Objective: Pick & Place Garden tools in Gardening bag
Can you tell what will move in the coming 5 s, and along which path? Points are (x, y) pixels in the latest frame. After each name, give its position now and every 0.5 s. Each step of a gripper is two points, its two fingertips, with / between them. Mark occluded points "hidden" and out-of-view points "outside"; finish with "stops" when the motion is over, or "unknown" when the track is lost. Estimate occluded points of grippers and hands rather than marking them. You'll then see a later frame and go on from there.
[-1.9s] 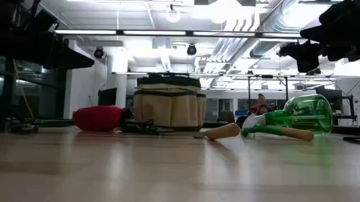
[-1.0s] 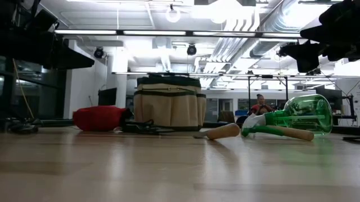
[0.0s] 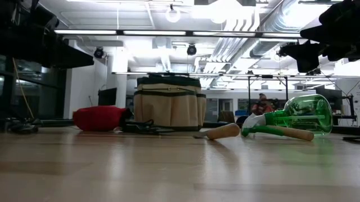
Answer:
beige and green gardening bag: (170, 103) (170, 103) (170, 103) (170, 103) (170, 103) (170, 103) (171, 103) (174, 103) (176, 103) stops
robot's left gripper: (93, 64)/(92, 61) (94, 54)/(86, 48) (94, 52)/(93, 46) (91, 49)/(95, 45) (83, 80)/(88, 79) (71, 108)/(77, 110) (69, 120)/(74, 125) (74, 121)/(75, 125) (75, 122)/(74, 126) (69, 128)/(67, 133) (68, 131)/(67, 133)

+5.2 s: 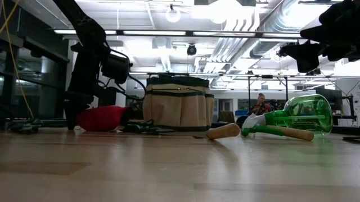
dark green pruning shears: (24, 127) (24, 127) (24, 127) (26, 127) (32, 124) (44, 117) (57, 111) (80, 103) (102, 98) (112, 93) (124, 84)
robot's left gripper: (68, 131)/(67, 133) (67, 133)/(67, 133) (69, 130)/(69, 130) (62, 119)/(62, 119) (78, 104)/(78, 104) (90, 76)/(90, 76) (96, 60)/(96, 60) (102, 47)/(102, 47) (107, 41)/(107, 41) (120, 35)/(120, 35) (133, 24)/(133, 24)

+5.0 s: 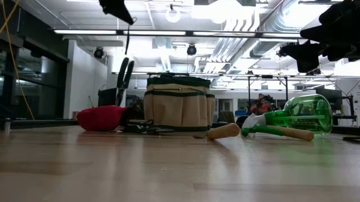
beige and green gardening bag: (179, 103) (179, 103) (179, 103) (179, 103) (179, 103) (179, 103) (179, 103) (179, 103) (179, 103) (184, 103) (187, 103)
dark green pruning shears: (124, 84) (131, 73) (139, 64) (149, 65) (153, 63) (156, 62) (158, 60) (158, 61) (158, 67) (165, 62) (169, 63)
robot's left gripper: (133, 24)/(133, 24) (143, 11)/(143, 11) (149, 3)/(149, 3) (158, 6)/(158, 6) (163, 5)/(163, 5) (166, 5)/(166, 5) (169, 1)/(169, 1) (170, 1)/(170, 1) (172, 8)/(172, 8) (176, 1)/(176, 1) (177, 0)/(177, 0)

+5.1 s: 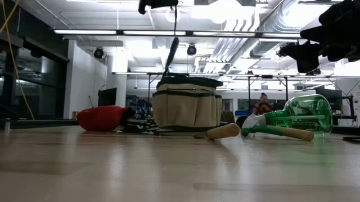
dark green pruning shears: (170, 63) (165, 63) (163, 68) (159, 68) (159, 71) (159, 75) (159, 79) (161, 85) (162, 88) (161, 90) (161, 92)
robot's left gripper: (176, 2)/(176, 2) (170, 4)/(170, 4) (164, 4)/(164, 4) (158, 6)/(158, 6) (155, 11)/(155, 11) (159, 13)/(159, 13) (164, 18)/(164, 18) (166, 24)/(166, 24) (166, 26)/(166, 26) (162, 37)/(162, 37) (158, 45)/(158, 45)

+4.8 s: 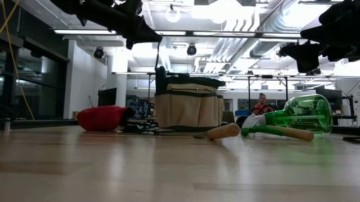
dark green pruning shears: (161, 92) (161, 92) (161, 92) (157, 95) (154, 96) stops
robot's left gripper: (160, 40)/(160, 40) (158, 45)/(158, 45) (156, 48)/(156, 48) (155, 47)/(155, 47) (154, 48)/(154, 48) (152, 48)/(156, 43) (151, 40)/(148, 34) (150, 44)/(143, 40) (153, 84)/(144, 86) (153, 109)/(141, 116) (150, 116)/(138, 124)

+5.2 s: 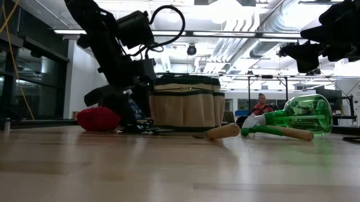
dark green pointed garden snips: (149, 128) (149, 129) (150, 129) (150, 129) (152, 129) (159, 126) (178, 108) (181, 94) (189, 77) (197, 64) (202, 56)
robot's left gripper: (150, 117)/(137, 125) (149, 125)/(141, 130) (149, 126)/(143, 131) (148, 127)/(146, 128) (145, 127)/(145, 127) (154, 91)/(154, 91) (176, 48)/(176, 48) (189, 22)/(189, 22) (196, 3)/(196, 3) outside outside
robot's right gripper: (300, 37)/(283, 50) (300, 37)/(283, 50) (300, 37)/(283, 51) (300, 37)/(283, 50) (300, 37)/(283, 50) (299, 38)/(282, 51) (299, 38)/(283, 51) (301, 30)/(283, 47) (298, 9)/(282, 29) (280, 8)/(271, 27) outside

